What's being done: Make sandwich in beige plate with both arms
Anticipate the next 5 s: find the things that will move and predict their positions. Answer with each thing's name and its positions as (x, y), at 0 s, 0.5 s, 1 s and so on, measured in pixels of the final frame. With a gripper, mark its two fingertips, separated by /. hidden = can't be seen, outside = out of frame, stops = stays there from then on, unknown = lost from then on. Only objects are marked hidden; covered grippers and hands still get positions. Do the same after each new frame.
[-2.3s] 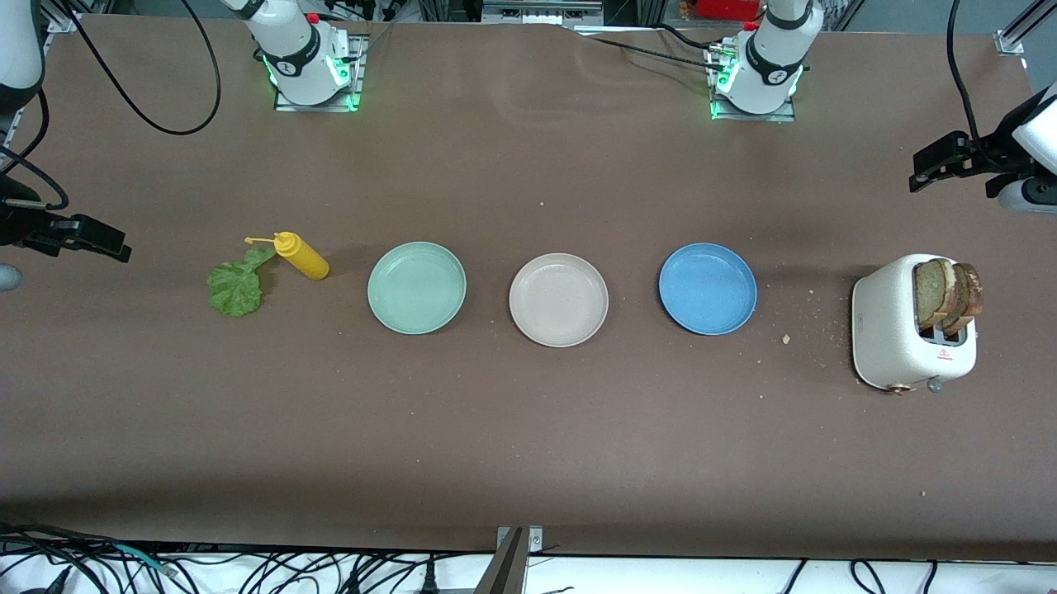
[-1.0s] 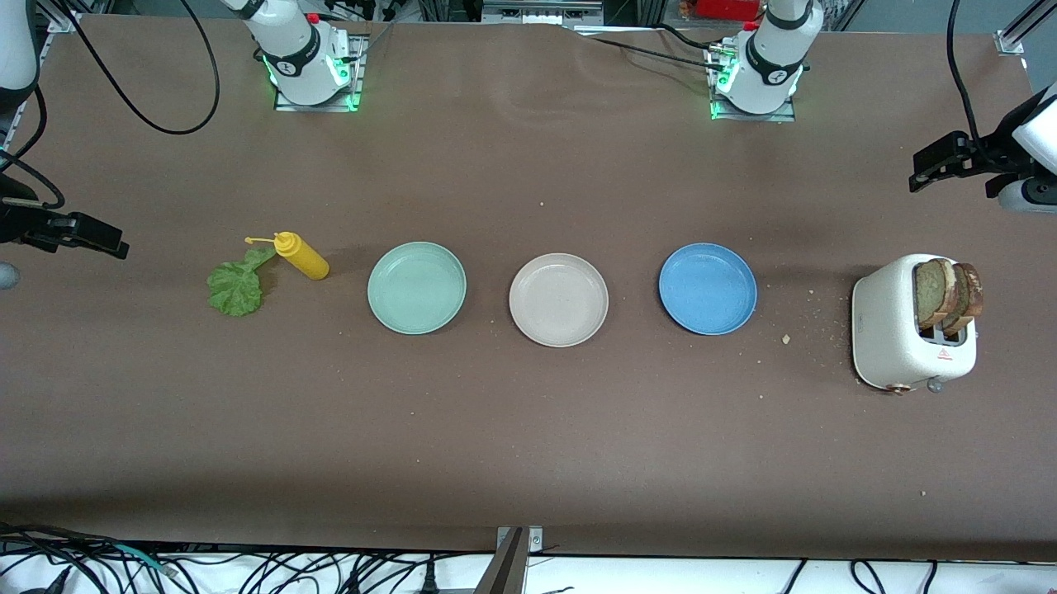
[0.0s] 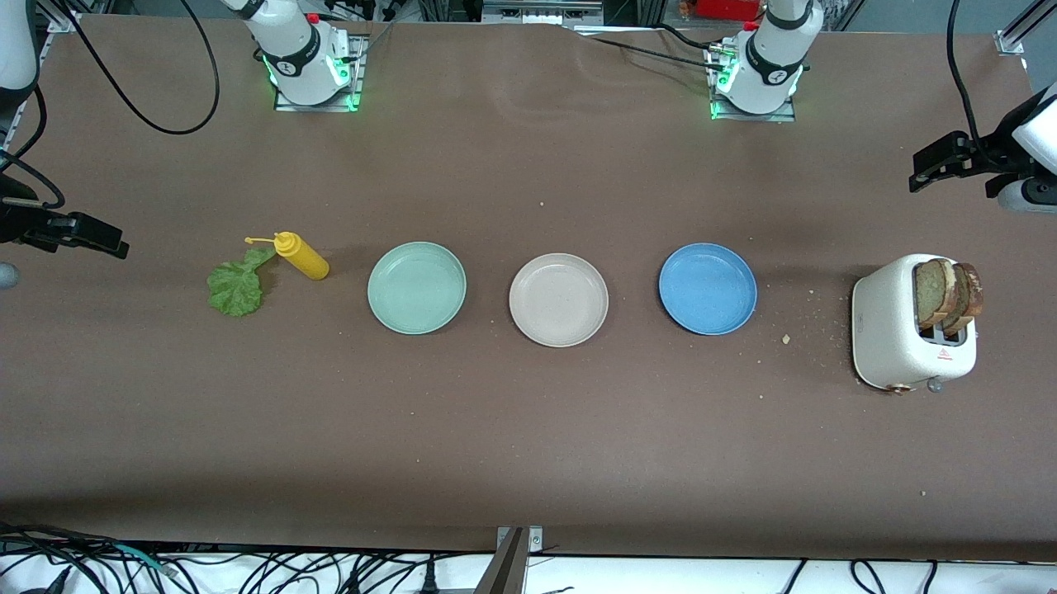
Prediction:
robot's left gripper: (914, 184)/(985, 190) (914, 184)/(985, 190) (913, 184)/(985, 190) (913, 184)/(985, 190) (914, 184)/(985, 189) (915, 184)/(986, 189) (925, 186)/(997, 190) (975, 193)/(1047, 199) (937, 245)/(1002, 253) (924, 260)/(983, 274) (922, 280)/(978, 296)
robot's right gripper: (59, 246)/(122, 252) (63, 240)/(126, 246) (76, 242)/(138, 247) (85, 245)/(146, 243) (89, 240)/(149, 237) (81, 238)/(141, 236) (75, 239)/(135, 237) stops

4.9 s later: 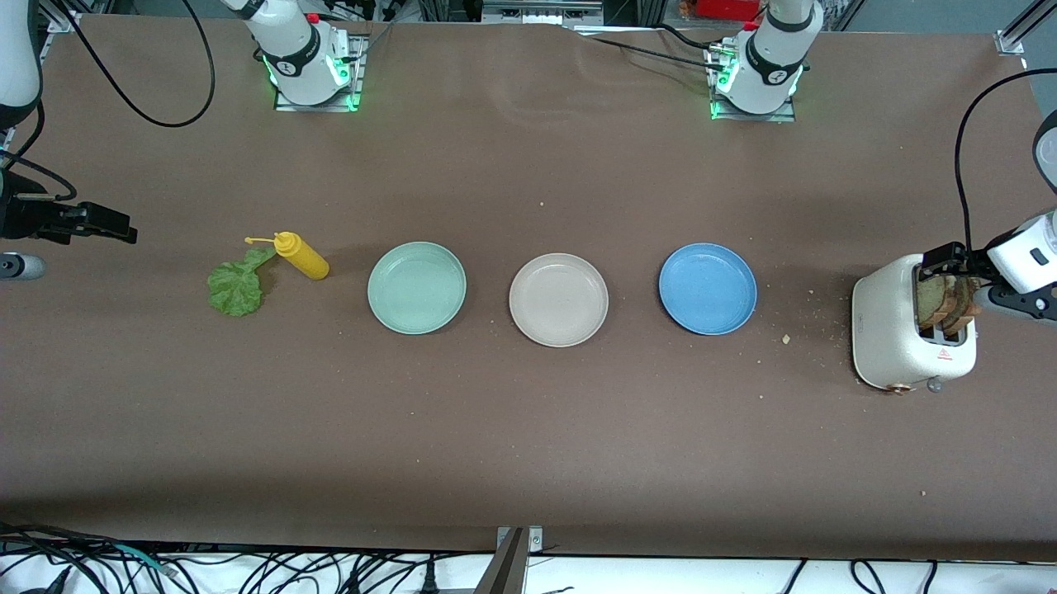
light brown bread slice: (928, 295) (928, 295) (926, 295) (923, 294) (960, 269) (881, 253) (701, 255) (615, 285) (591, 285) (566, 285) (555, 289)
robot's left gripper: (924, 277)/(980, 293) (915, 284)/(970, 299) (907, 289)/(948, 299) (926, 282)/(933, 283) (975, 258)/(982, 259) (910, 241)/(914, 243) (711, 252)/(714, 254) (621, 285)/(624, 286) (572, 285)/(574, 286) (561, 282)/(564, 283) (558, 281)/(569, 286)

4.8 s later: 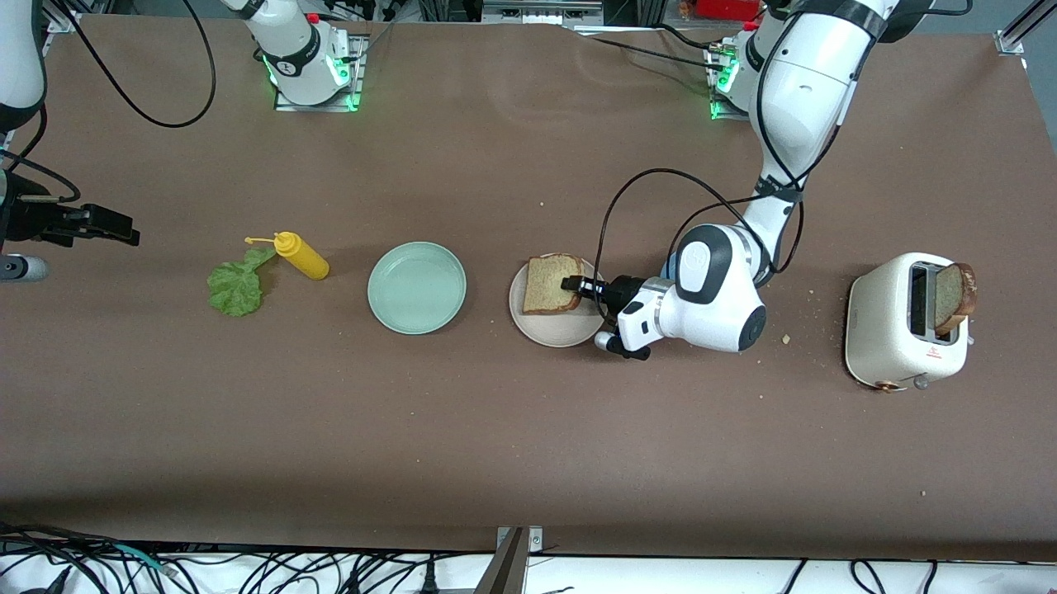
yellow mustard bottle: (301, 254) (301, 254) (301, 254) (301, 254) (301, 254) (301, 254) (301, 254) (301, 254) (305, 261) (319, 283) (334, 305)
robot's left gripper: (561, 282)/(565, 283) (556, 284)/(578, 294) (592, 315)/(621, 325) (683, 340)/(721, 353) (784, 335)/(832, 348) (887, 307)/(947, 319) (901, 277)/(962, 286) (911, 259)/(973, 266) stops
robot's right gripper: (74, 241)/(134, 239) (78, 242)/(138, 237) (100, 233)/(146, 209) (154, 238)/(182, 195) (194, 239)/(209, 194) (233, 255)/(244, 211) (262, 268)/(274, 227) (288, 276)/(300, 234) (309, 279)/(319, 243) (315, 294)/(321, 279) (335, 316)/(338, 311)

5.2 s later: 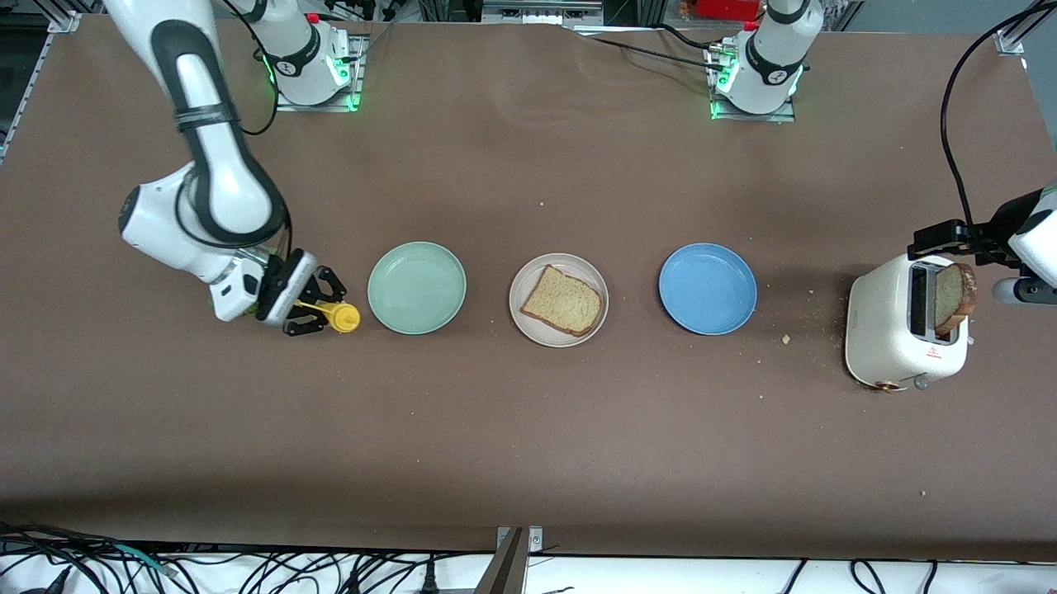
yellow mustard bottle: (340, 315) (382, 303) (424, 290) (462, 274) (469, 275) (423, 285) (369, 296) (317, 305) (288, 286) (269, 268) (286, 258)
robot's left gripper: (912, 253)/(975, 257) (915, 251)/(978, 256) (915, 251)/(978, 256) (915, 250)/(978, 255) (915, 250)/(978, 255) (914, 251)/(977, 255) (914, 251)/(976, 255) (913, 251)/(976, 255) (915, 249)/(978, 253) (935, 244)/(1001, 248) (940, 244)/(1005, 248)
robot's right gripper: (348, 324)/(351, 319) (382, 321)/(385, 316) (414, 299)/(417, 294) (449, 282)/(451, 279) (450, 285)/(451, 282) (440, 293)/(441, 289) (373, 306)/(376, 301) (293, 302)/(296, 296) (270, 285)/(272, 280) (286, 272)/(288, 267) (316, 266)/(317, 261)

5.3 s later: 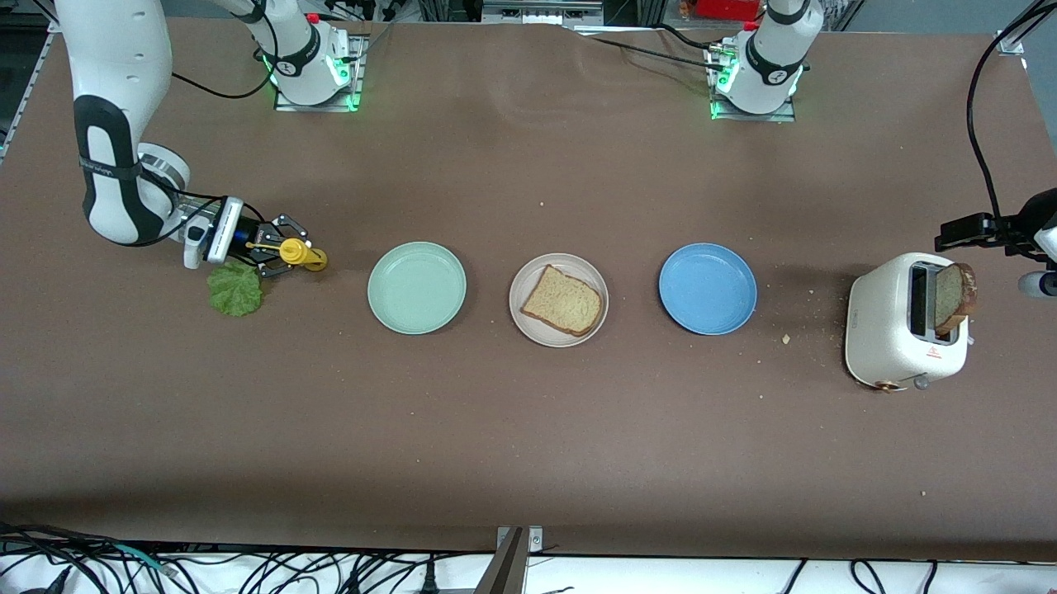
robot's right gripper: (322, 261)/(323, 256) (321, 262)/(322, 256) (309, 277)/(320, 243) (280, 271)/(294, 233) (217, 276)/(231, 236) (148, 277)/(170, 238) (140, 275)/(170, 240) (127, 273)/(166, 250) (150, 277)/(200, 272) (171, 289)/(219, 287) (200, 283)/(242, 283)

